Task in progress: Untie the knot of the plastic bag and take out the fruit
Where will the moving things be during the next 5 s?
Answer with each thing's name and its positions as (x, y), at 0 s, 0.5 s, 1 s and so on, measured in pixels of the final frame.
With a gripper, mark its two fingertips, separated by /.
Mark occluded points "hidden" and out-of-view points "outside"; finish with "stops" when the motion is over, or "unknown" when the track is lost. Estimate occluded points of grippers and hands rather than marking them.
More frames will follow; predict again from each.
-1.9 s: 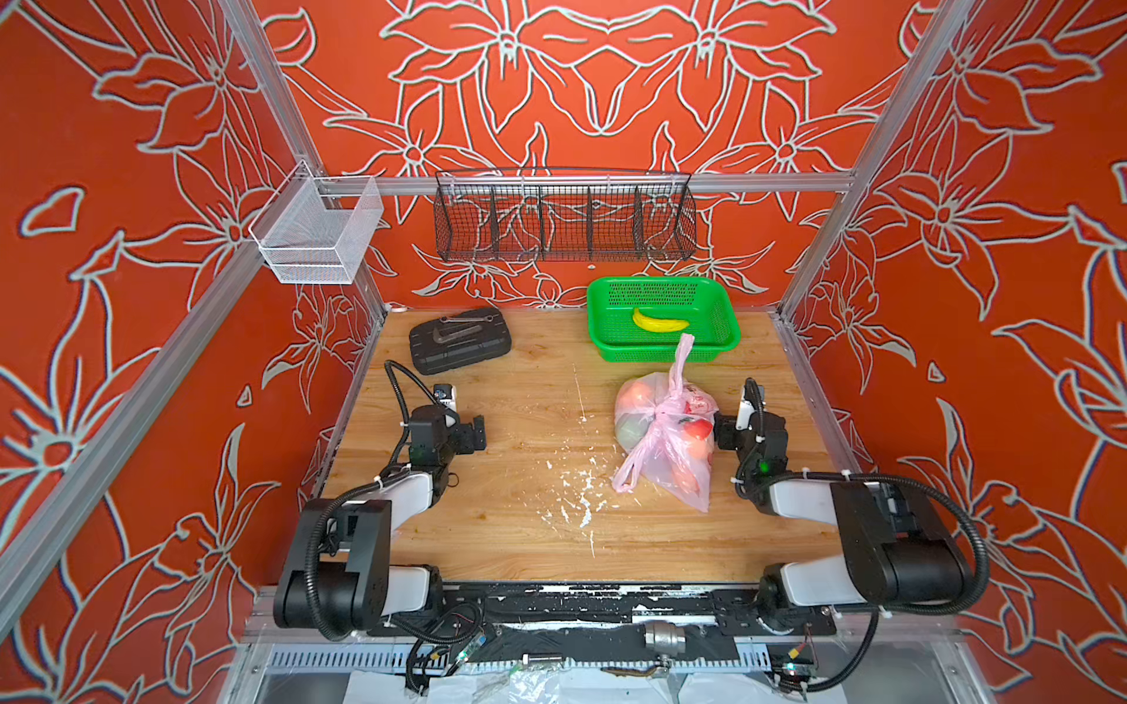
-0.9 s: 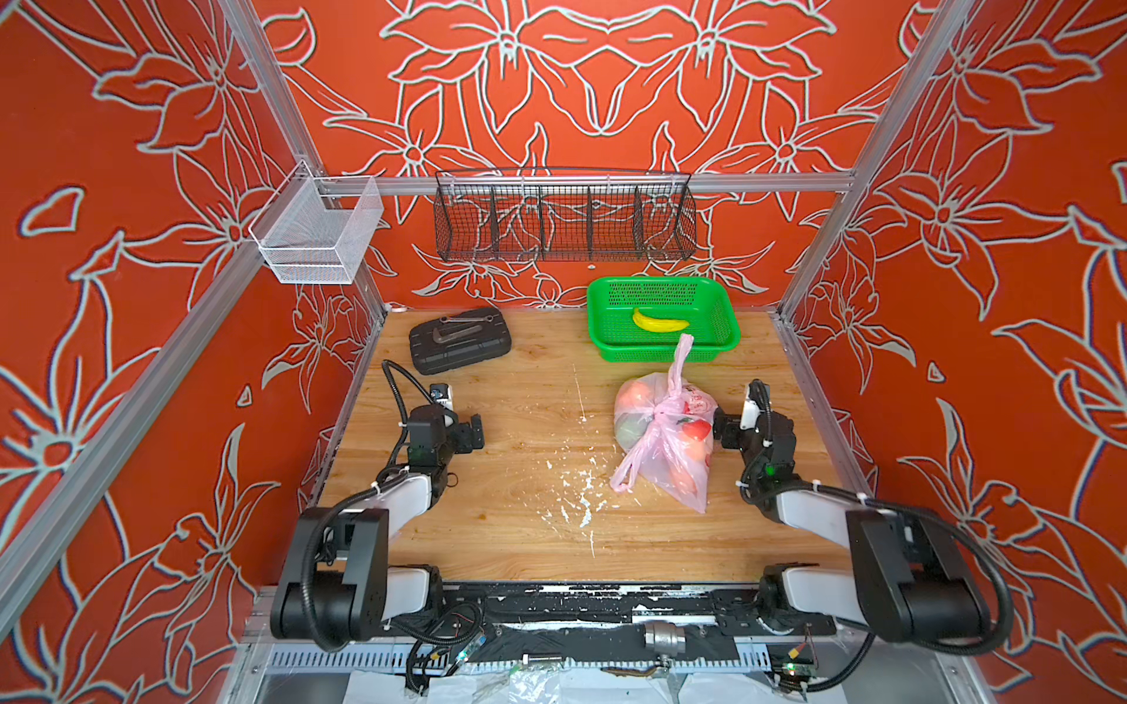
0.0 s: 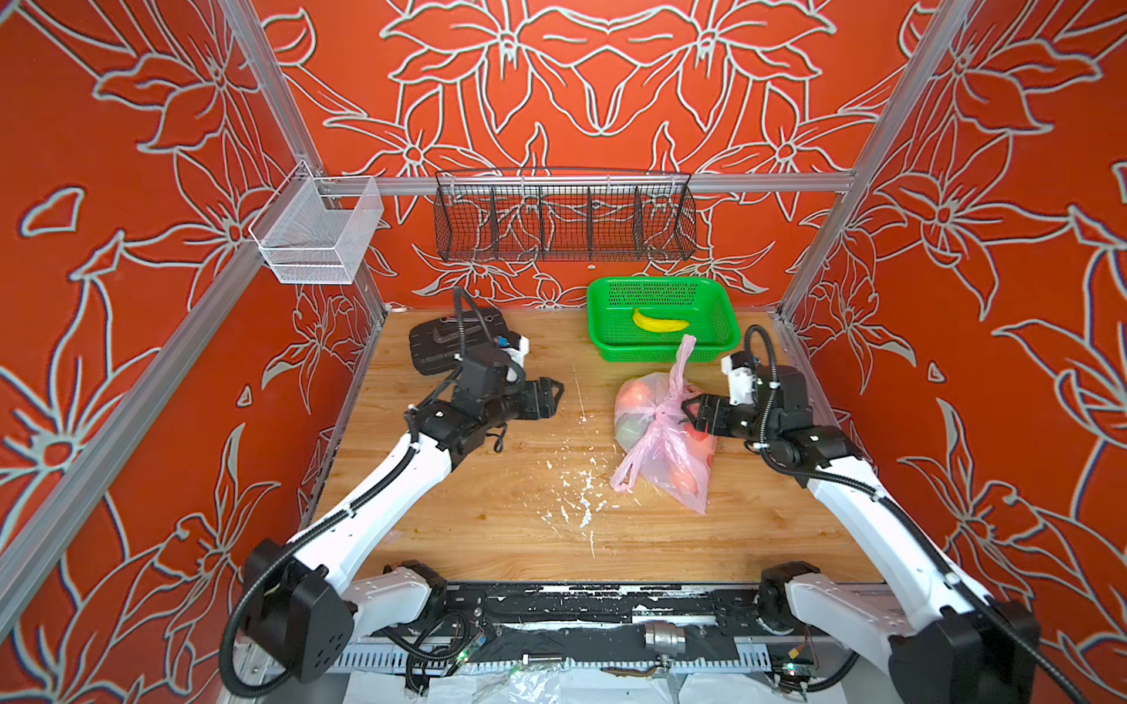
pink plastic bag: (666, 435) (664, 435) (657, 443) (649, 451) (644, 452) (640, 449) (637, 448) (634, 442) (632, 439) (632, 441) (625, 433)
round green fruit: (630, 431) (630, 431) (625, 428) (619, 425) (612, 427) (604, 431) (600, 434) (602, 445) stops
orange: (687, 477) (687, 477) (672, 481) (657, 486) (651, 487) (650, 486) (650, 486) (660, 483) stops
orange: (697, 405) hidden hidden (683, 461) (680, 460) (675, 458) (673, 458) hidden hidden hidden hidden
left gripper: (557, 414)/(562, 384) (592, 419)/(599, 392) (616, 414)/(621, 392) (640, 410)/(644, 391) (640, 410)/(644, 391) (625, 414)/(630, 392) (616, 415)/(622, 391) (588, 417)/(591, 395) (587, 421)/(596, 400) (599, 426)/(614, 404) (581, 412)/(591, 391)
right gripper: (692, 428)/(683, 403) (660, 440)/(653, 422) (660, 443)/(651, 425) (660, 446)/(649, 428) (658, 447)/(645, 429) (654, 446)/(640, 428) (647, 444)/(633, 429) (657, 440)/(644, 426) (662, 438)/(649, 423) (660, 438)/(646, 422) (672, 441)/(658, 422)

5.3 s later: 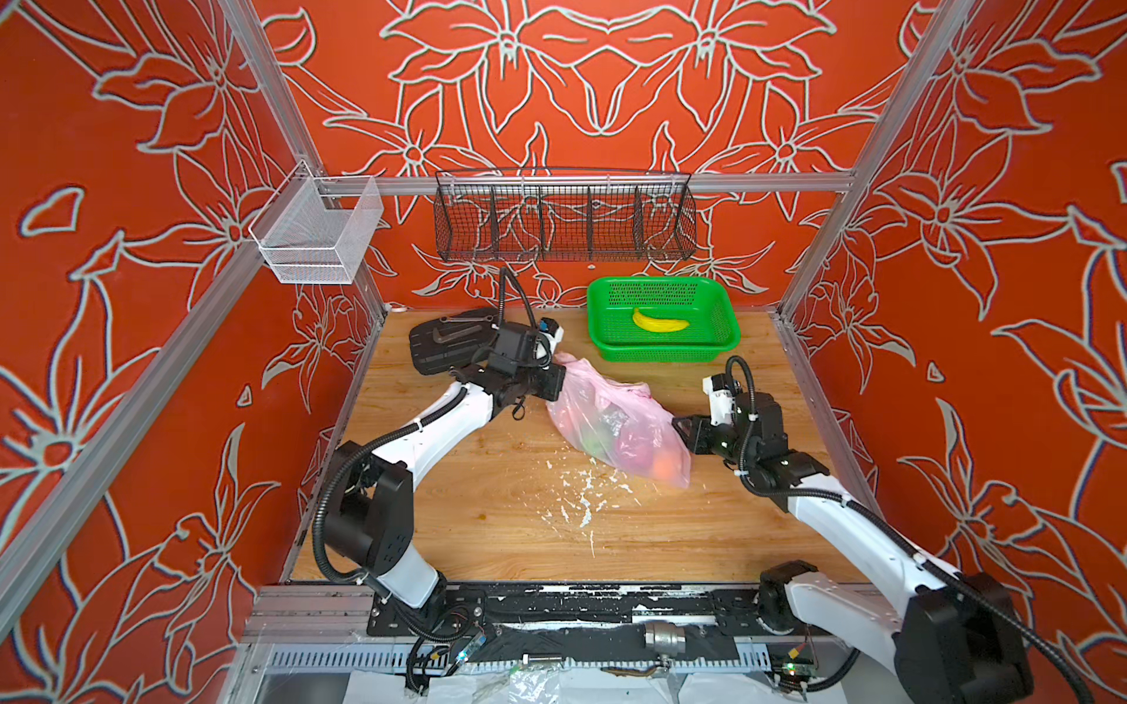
orange: (664, 468) (643, 456) (645, 455) (653, 448) (657, 449) (657, 451) (659, 451) hidden hidden hidden hidden
yellow-orange fruit: (565, 419) (549, 415) (549, 416) (548, 424) (549, 424) hidden hidden hidden (579, 387) stops
left gripper: (560, 391)/(565, 371) (562, 391)/(569, 373) (561, 391)/(568, 373) (530, 392)/(534, 376) (558, 407)/(576, 373) (583, 417)/(590, 384) (604, 387)/(609, 360) (588, 359)/(594, 340) (573, 331)/(578, 320) (565, 326)/(570, 315) (550, 349)/(555, 332)
right gripper: (687, 445)/(673, 421) (652, 444)/(630, 415) (611, 417)/(593, 394) (654, 417)/(641, 388) (655, 413)/(639, 385) (655, 412)/(637, 382) (652, 414)/(637, 383) (632, 428)/(630, 393) (612, 443)/(623, 403) (597, 402)/(605, 367) (591, 384)/(577, 361)

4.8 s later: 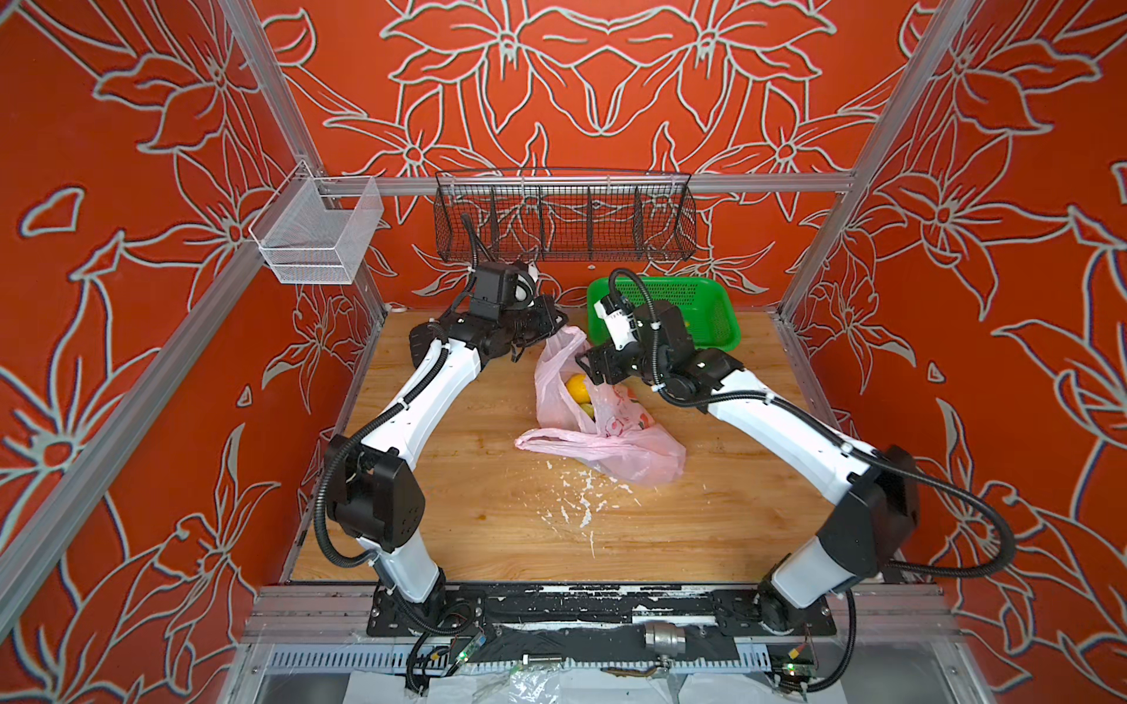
left gripper: (562, 329)/(567, 317) (532, 380)/(537, 354) (511, 444)/(518, 417) (537, 433)/(552, 411) (558, 431)/(570, 415) (535, 468)/(541, 459) (530, 458)/(532, 431) (529, 427)/(532, 398) stops
right gripper: (590, 382)/(576, 359) (592, 387)/(579, 365) (592, 389)/(579, 368) (591, 391)/(577, 370) (593, 392)/(579, 373) (666, 336)/(659, 322) (659, 336)/(646, 317) (616, 367)/(598, 338) (548, 392)/(532, 377) (570, 403)/(555, 382) (556, 403)/(541, 383)

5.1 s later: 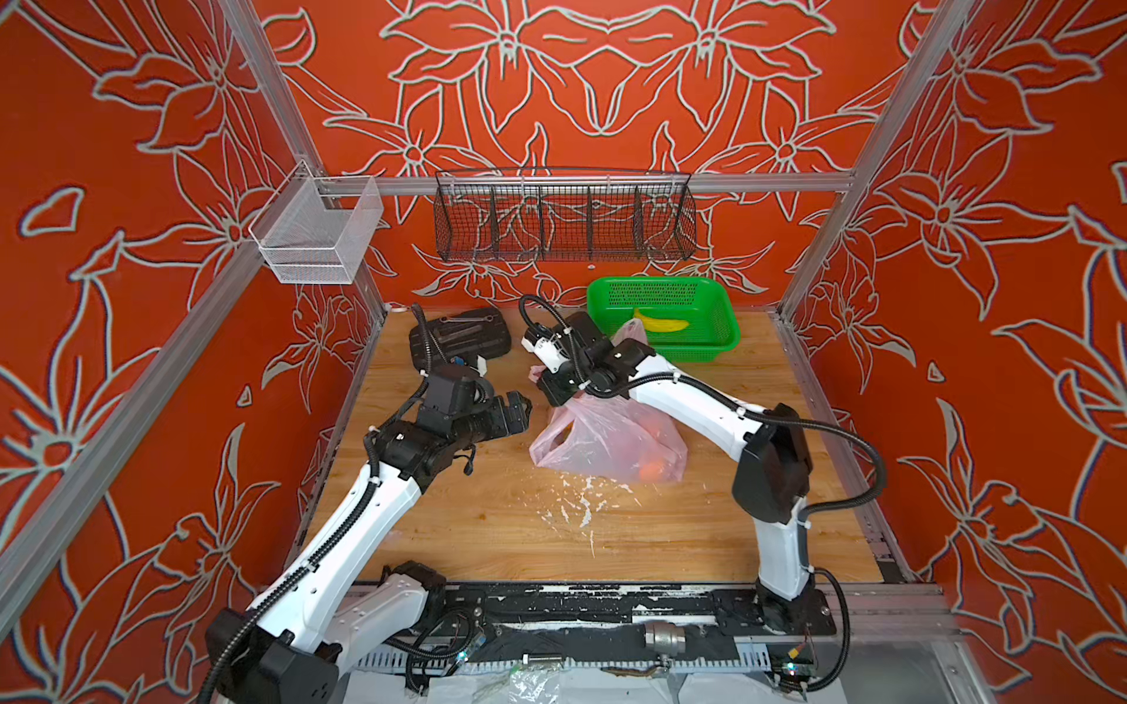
pink plastic bag: (608, 415) (616, 418) (622, 433) stops
orange: (650, 468) (651, 457) (646, 429) (646, 428) (646, 426) (646, 426) (646, 426) hidden hidden hidden hidden
left gripper: (527, 428)/(530, 398) (559, 411)/(567, 386) (595, 416)/(602, 391) (597, 422)/(604, 396) (597, 428)/(605, 400) (600, 442)/(611, 416) (592, 454)/(604, 431) (586, 439)/(595, 416) (581, 424)/(586, 401) stops
right gripper: (553, 403)/(537, 384) (632, 438)/(620, 414) (673, 500)/(670, 472) (671, 482)/(664, 456) (680, 463)/(665, 421) (674, 435)/(654, 393) (622, 389)/(608, 368) (622, 446)/(606, 429) (622, 503)/(604, 489) (609, 452)/(595, 430) (599, 450)/(592, 426)

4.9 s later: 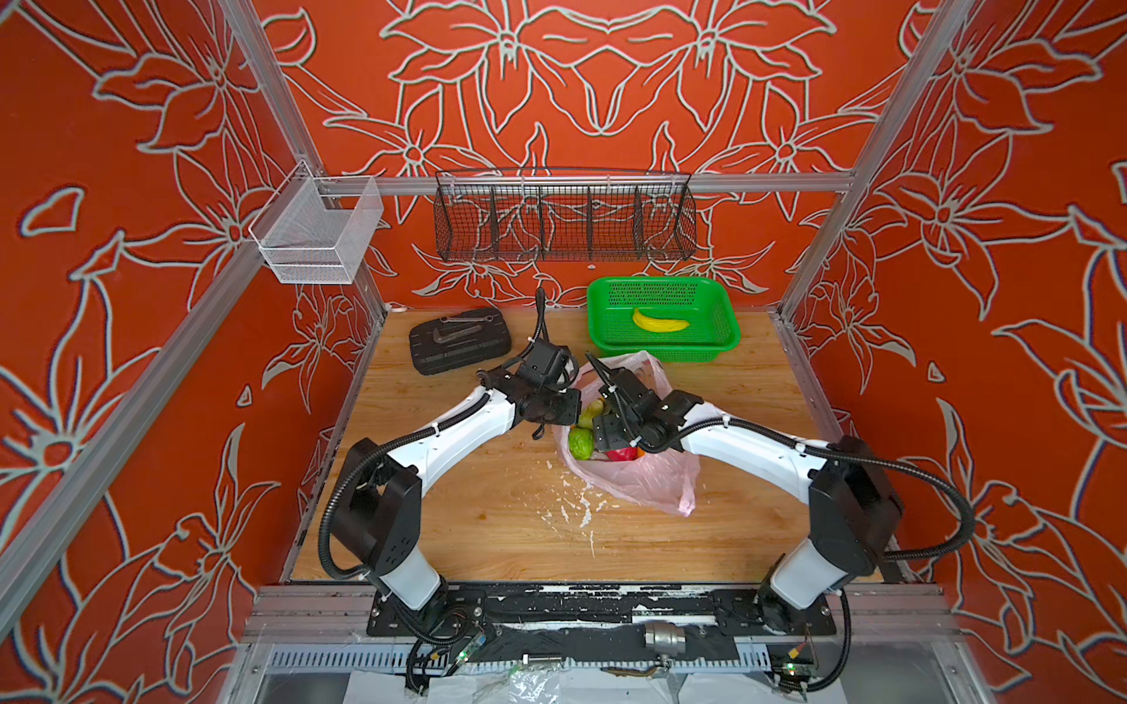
red dragon fruit: (620, 436) (616, 436) (616, 438) (615, 429) (618, 406) (657, 362) (713, 344) (684, 324) (666, 320) (667, 324) (672, 332)
left gripper: (576, 422)/(581, 398) (572, 426)/(578, 403) (570, 426)/(578, 403) (579, 424)/(587, 397) (578, 424)/(592, 393) (570, 432)/(599, 395) (570, 436)/(601, 397) (581, 426)/(615, 393) (586, 428)/(618, 394) (585, 429)/(616, 396) (579, 430)/(606, 395)
right gripper: (600, 449)/(593, 424) (593, 456)/(586, 431) (595, 458)/(590, 433) (605, 456)/(595, 430) (619, 457)/(600, 429) (649, 417)/(633, 383) (708, 366)/(692, 339) (689, 334)/(673, 311) (671, 331)/(657, 308) (675, 330)/(658, 303) (690, 316)/(674, 288)

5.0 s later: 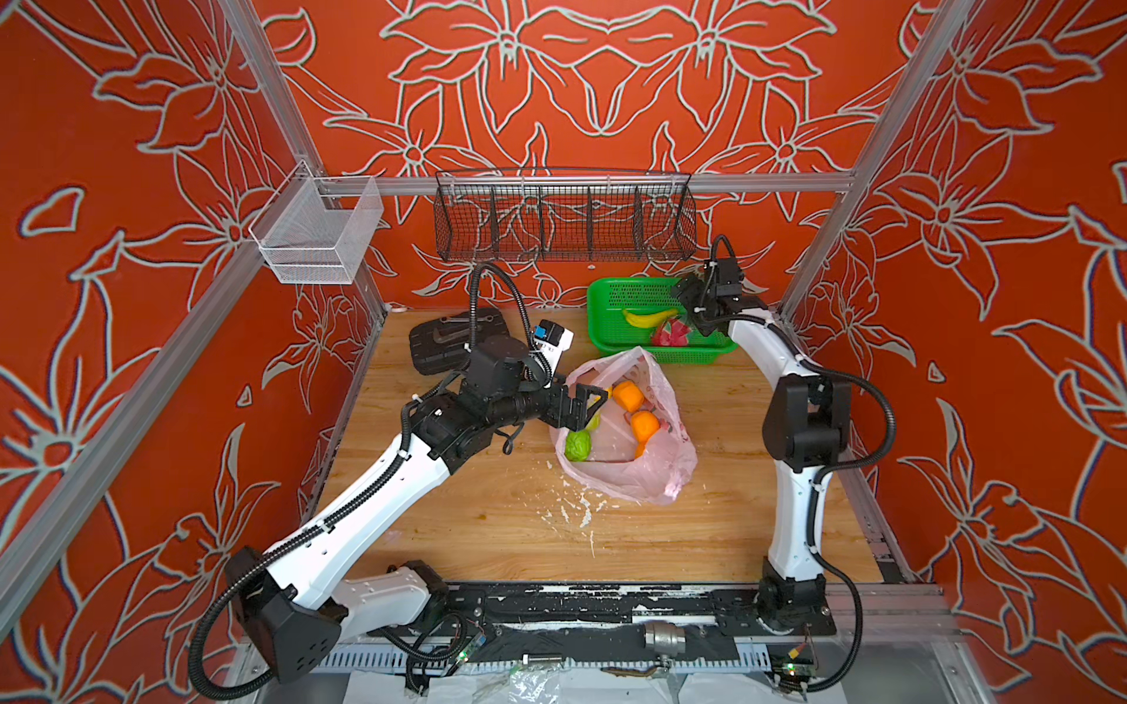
round green fruit: (579, 445) (579, 445) (579, 445) (578, 447) (576, 445) (576, 440) (576, 440) (581, 435) (589, 433) (603, 412) (660, 353)
left gripper: (579, 429)/(608, 394) (576, 435)/(590, 405) (576, 442)/(584, 415) (565, 445)/(572, 421) (554, 466)/(559, 443) (550, 470)/(555, 447) (549, 468)/(555, 445) (551, 467)/(555, 442) (553, 461)/(556, 437) (555, 453)/(561, 427) (571, 429)/(583, 398)
right gripper: (688, 317)/(673, 289) (685, 331)/(669, 306) (631, 398)/(609, 372) (597, 450)/(581, 429) (580, 479)/(566, 458) (571, 459)/(562, 436) (569, 461)/(562, 436) (575, 458)/(568, 433) (587, 464)/(574, 441) (605, 442)/(587, 415) (655, 382)/(642, 351)

